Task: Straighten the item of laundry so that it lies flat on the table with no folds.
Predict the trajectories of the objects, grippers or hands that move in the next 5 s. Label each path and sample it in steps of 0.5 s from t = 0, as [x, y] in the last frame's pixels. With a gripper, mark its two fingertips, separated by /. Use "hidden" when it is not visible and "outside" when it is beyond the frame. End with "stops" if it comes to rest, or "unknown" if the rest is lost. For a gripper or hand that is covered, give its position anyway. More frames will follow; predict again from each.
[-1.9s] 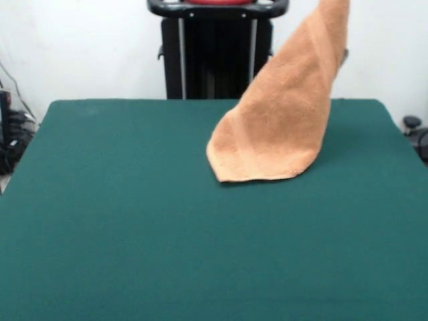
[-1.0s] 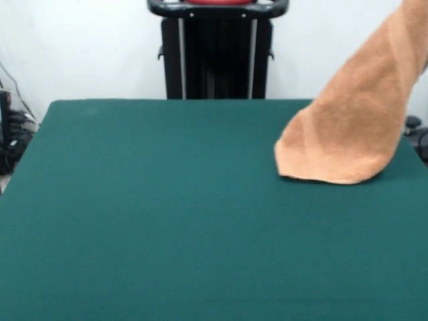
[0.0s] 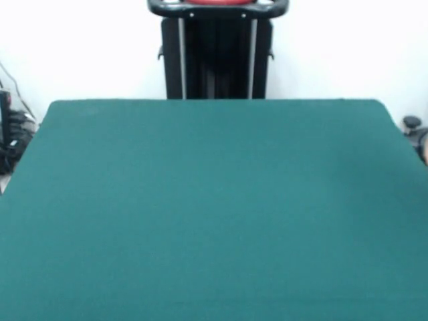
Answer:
orange towel: [427, 151] [420, 125] [407, 43] [398, 50] [403, 46] [408, 41] [396, 44] [398, 35] [402, 29] [390, 43] [362, 64]

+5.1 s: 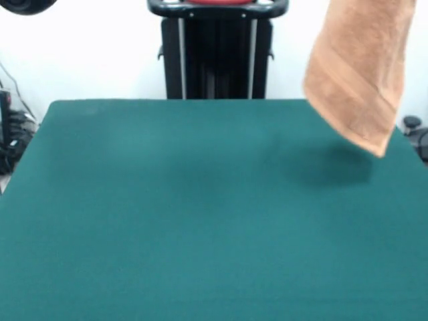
orange towel: [361, 65] [379, 70] [366, 84] [371, 89] [358, 100] [353, 100] [327, 98] [268, 106] [246, 111] [243, 116] [245, 123]
gripper: outside outside outside outside outside [332, 23]/[332, 23] [283, 16]/[283, 16] [222, 8]/[222, 8] [203, 5]/[203, 5] [212, 25]/[212, 25] [223, 37]/[223, 37]

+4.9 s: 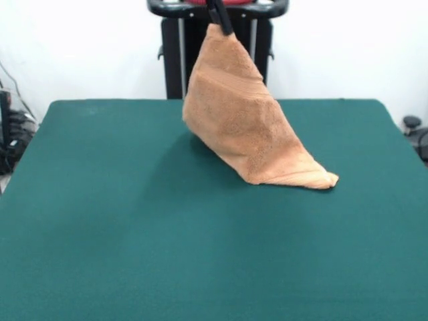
orange towel: [245, 120] [247, 135] [244, 149] [236, 156] [228, 162] [227, 165] [228, 167] [228, 173] [230, 176] [230, 176] [236, 178]
gripper: [224, 34]/[224, 34] [207, 84]/[207, 84] [212, 106]/[212, 106] [198, 104]/[198, 104] [178, 102]/[178, 102] [196, 106]/[196, 106] [201, 111]/[201, 111] [200, 126]/[200, 126] [238, 116]/[238, 116] [237, 119]/[237, 119] [267, 123]/[267, 123]

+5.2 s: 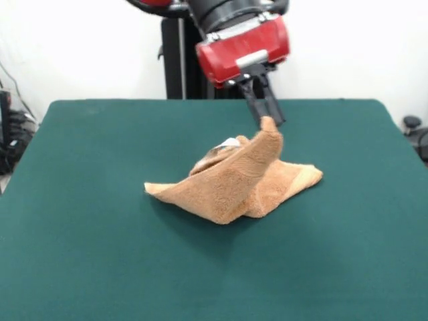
orange towel: [239, 179] [259, 188] [327, 206] [363, 213] [374, 209] [380, 200] [371, 191] [344, 173] [291, 162] [235, 135] [202, 128]
gripper: [284, 124]/[284, 124] [368, 125]/[368, 125] outside outside outside outside [377, 62]/[377, 62] [308, 53]/[308, 53] [231, 29]/[231, 29] [186, 2]/[186, 2] outside

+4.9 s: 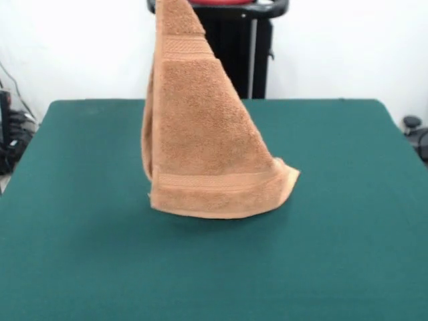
orange towel: [206, 128] [169, 126] [119, 130] [75, 133] [48, 148] [40, 133] [40, 124] [72, 109] [96, 106] [164, 111] [89, 105]

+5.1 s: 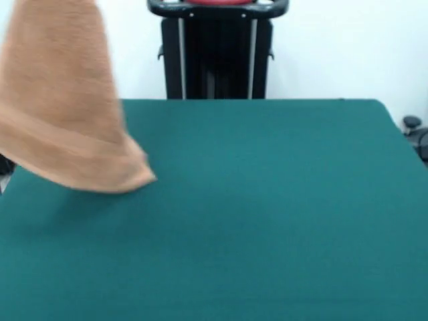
orange towel: [66, 104] [53, 112] [42, 130] [39, 146] [27, 213] [11, 199] [7, 231] hidden hidden hidden hidden

